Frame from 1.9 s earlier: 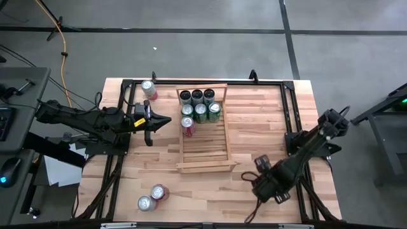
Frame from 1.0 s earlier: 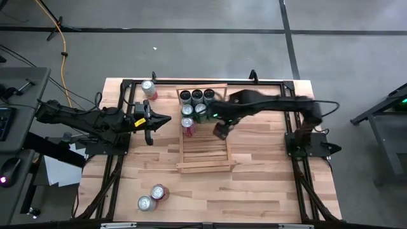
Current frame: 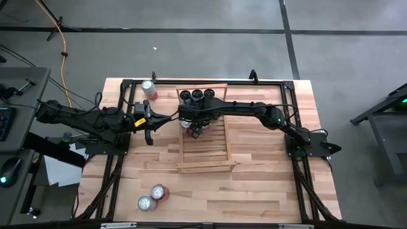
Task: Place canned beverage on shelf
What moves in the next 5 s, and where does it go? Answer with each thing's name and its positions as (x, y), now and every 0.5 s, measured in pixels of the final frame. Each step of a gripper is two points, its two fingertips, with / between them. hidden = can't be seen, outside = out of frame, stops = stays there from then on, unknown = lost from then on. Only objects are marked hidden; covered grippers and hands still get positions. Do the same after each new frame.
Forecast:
robot's right gripper: (198, 126)/(205, 117) (196, 124)/(205, 114) (194, 123)/(202, 112) (202, 121)/(208, 108) (221, 128)/(222, 127) (215, 129)/(215, 129) (213, 129)/(213, 129) (209, 128)/(209, 128) (210, 130)/(210, 130) (230, 130)/(230, 130) (231, 127)/(231, 127)

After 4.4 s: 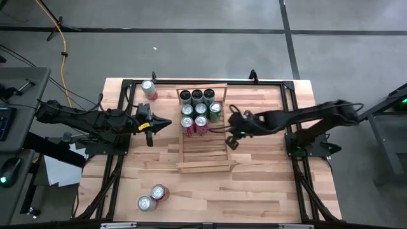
robot's right gripper: (228, 131)/(228, 131) (230, 125)/(230, 125) (230, 128)/(230, 128) (231, 129)/(231, 129) (230, 128)/(230, 128) (230, 129)/(230, 129) (231, 130)/(231, 130) (238, 130)/(238, 130) (252, 130)/(252, 130) stops

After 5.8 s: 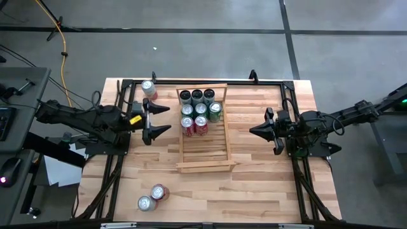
red Coca-Cola can: (160, 193) (160, 193) (160, 193) hidden hidden hidden hidden hidden (167, 170) (181, 133) (189, 115)
robot's left gripper: (170, 109)/(171, 126) (166, 123)/(167, 140) (147, 170)/(157, 186) (149, 186)/(163, 196) (151, 184)/(165, 196) (150, 184)/(163, 196) (151, 185)/(163, 197) (155, 184)/(164, 193) (155, 177)/(162, 188) (171, 120)/(177, 124) (182, 109)/(180, 125)
robot's right gripper: (249, 130)/(249, 130) (249, 130)/(249, 129) (248, 133)/(248, 133) (248, 136)/(248, 136) (248, 136)/(248, 136) (248, 136)/(248, 136) (248, 136)/(248, 136) (249, 136)/(249, 136) (249, 137)/(249, 137) (247, 129)/(247, 129) (231, 128)/(231, 128)

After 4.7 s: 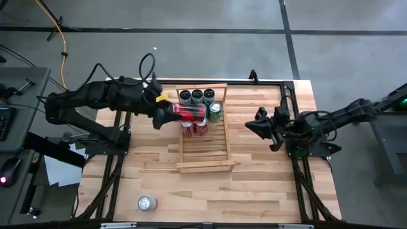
robot's left gripper: (178, 108)/(182, 116) (183, 109)/(180, 124) (187, 116)/(181, 122) (186, 116)/(179, 121) (185, 113)/(180, 118) (185, 112)/(179, 117) (183, 108)/(179, 115) (182, 108)/(179, 116) (183, 110)/(179, 118) (183, 110)/(179, 117) (185, 106)/(182, 114)
robot's right gripper: (246, 124)/(246, 124) (221, 126)/(221, 126) (212, 112)/(213, 111) (213, 106)/(218, 106) (197, 110)/(199, 112) (196, 111)/(199, 114) (204, 105)/(206, 107) (207, 102)/(212, 103) (207, 102)/(209, 101) (207, 99)/(211, 101) (203, 100)/(205, 105)

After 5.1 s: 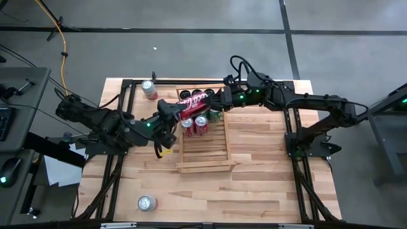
red Coca-Cola can: (194, 106) (198, 107) (200, 109) (199, 108) (201, 105) (208, 102) (208, 88) (203, 72) (200, 76) (198, 80) (197, 80)
robot's left gripper: (186, 104)/(184, 113) (191, 105)/(189, 115) (192, 106)/(190, 116) (192, 103)/(190, 114) (191, 102)/(191, 117) (172, 95)/(178, 113) (172, 106)/(177, 113) (177, 88)/(177, 96) (191, 78)/(192, 88) (191, 69)/(191, 81) (191, 70)/(192, 81)
robot's right gripper: (201, 101)/(203, 106) (201, 100)/(202, 105) (200, 102)/(201, 107) (201, 105)/(201, 108) (202, 104)/(202, 105) (214, 99)/(214, 96) (204, 96)/(209, 88) (204, 74)/(207, 66) (203, 78)/(205, 70) (199, 86)/(201, 77) (201, 84)/(202, 75)

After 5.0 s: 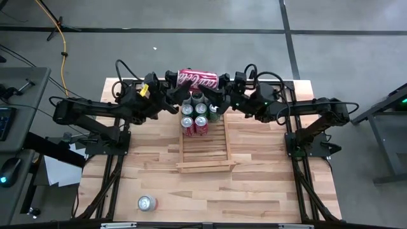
red Coca-Cola can: (197, 80) (196, 82) (188, 81) (189, 101) (190, 121) (191, 139) (192, 149) (193, 160) (195, 163) stops
robot's left gripper: (191, 70)/(192, 81) (194, 72)/(195, 82) (185, 69)/(187, 79) (187, 104)/(188, 116) (197, 123)/(194, 137) (198, 134)/(192, 149) (197, 147)/(190, 161) (202, 154)/(194, 168) stops
robot's right gripper: (201, 84)/(202, 75) (199, 85)/(200, 77) (200, 85)/(203, 73) (206, 114)/(209, 102) (201, 137)/(202, 124) (205, 144)/(202, 132) (201, 152)/(196, 143) (201, 163)/(194, 155) (204, 169)/(196, 161) (201, 162)/(194, 156) (200, 164)/(193, 156)

